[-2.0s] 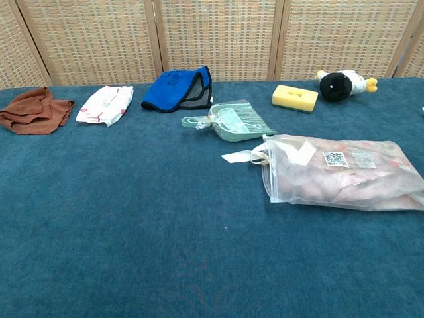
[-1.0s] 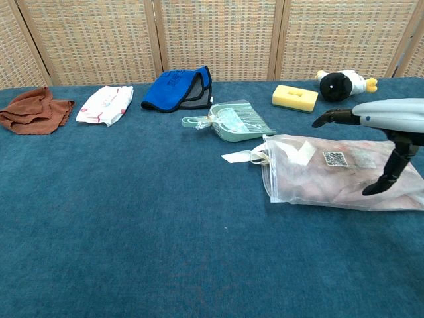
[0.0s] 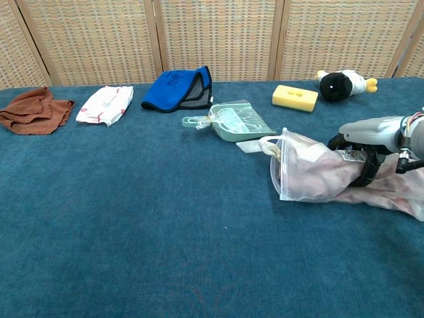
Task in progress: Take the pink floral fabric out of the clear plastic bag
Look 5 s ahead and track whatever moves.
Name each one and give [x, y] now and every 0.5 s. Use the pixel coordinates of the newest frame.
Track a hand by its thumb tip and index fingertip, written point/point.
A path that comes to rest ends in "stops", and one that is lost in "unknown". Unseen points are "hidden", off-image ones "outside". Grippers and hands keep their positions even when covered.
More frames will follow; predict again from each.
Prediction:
clear plastic bag: [346, 174] [310, 151] [250, 133] [178, 128] [184, 126] [186, 126] [189, 127] [196, 125] [195, 127] stops
pink floral fabric: [347, 174] [311, 149] [251, 131] [179, 127] [185, 125] [187, 125] [190, 125] [197, 123] [196, 125] stops
left robot hand: outside [5, 40]/[0, 0] [33, 51]/[40, 15] [75, 98]/[100, 52] [87, 105]/[101, 69] [100, 110]/[113, 76] [112, 108]/[125, 78] [115, 103]/[122, 74] [118, 103]/[124, 77] [119, 109]/[126, 82] [123, 110]/[133, 81]
right robot hand: [346, 185]/[328, 151] [310, 161]/[299, 123] [250, 143]/[247, 102] [182, 138]/[184, 98] [188, 134]/[189, 97] [191, 134]/[192, 97] [193, 135]/[195, 97] [199, 133]/[201, 95] [199, 135]/[200, 97] stops

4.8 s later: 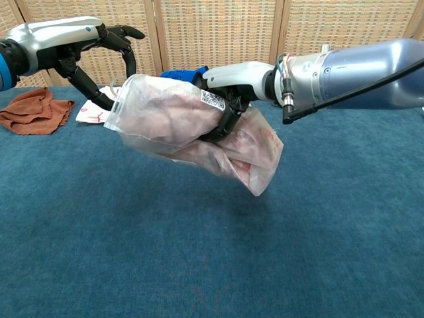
clear plastic bag: [195, 130] [192, 127] [192, 124] [191, 122] [190, 122] [191, 128] [203, 116] [222, 89] [228, 97] [233, 104] [232, 107]
pink floral fabric: [196, 129] [193, 125] [193, 123] [192, 121] [192, 122] [193, 132] [205, 120] [224, 93] [230, 101] [234, 108] [233, 110]
left robot hand: [124, 109]/[131, 83] [121, 111]/[138, 79] [123, 109]/[147, 77] [125, 106]/[151, 76] [131, 103]/[153, 77] [145, 100]/[160, 82] [167, 77]/[184, 61] [188, 36]/[207, 20] [201, 47]/[221, 31] [212, 58]/[232, 41] [211, 62]/[230, 46]
right robot hand: [199, 138]/[199, 99] [196, 136]/[197, 97] [195, 135]/[197, 96] [195, 133]/[197, 94] [203, 135]/[199, 96] [242, 152]/[205, 96] [339, 159]/[287, 102] [369, 178]/[306, 138] [334, 186]/[283, 169] [299, 192]/[259, 195] [279, 191]/[249, 193]

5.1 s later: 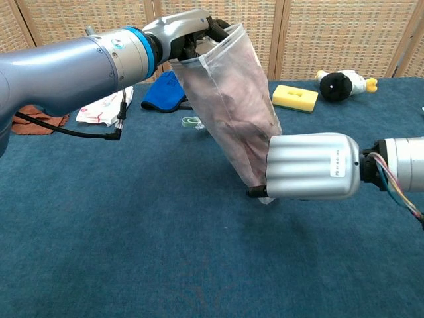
clear plastic bag: [232, 107] [229, 114] [233, 114] [234, 113] [233, 114] [234, 116] [235, 118] [235, 119] [237, 119] [254, 124] [273, 129]
pink floral fabric: [233, 111] [231, 117] [234, 117] [235, 116] [235, 117] [235, 118] [236, 119] [235, 120] [221, 101] [151, 72] [53, 76]
left robot hand: [211, 62]/[230, 46] [207, 68]/[226, 54] [210, 68]/[230, 54] [212, 68]/[231, 54] [210, 69]/[229, 55] [209, 71]/[227, 58] [208, 72]/[225, 59] [204, 72]/[221, 58] [181, 62]/[195, 42] outside outside
right robot hand: [276, 190]/[248, 193] [272, 193]/[251, 194] [267, 198]/[246, 202] [262, 200]/[241, 204] [257, 197]/[241, 201] [260, 196]/[249, 199] [261, 198]/[252, 201] [265, 199]/[255, 202] [288, 196]/[278, 200] [325, 184]/[315, 187] [356, 167]/[346, 169]

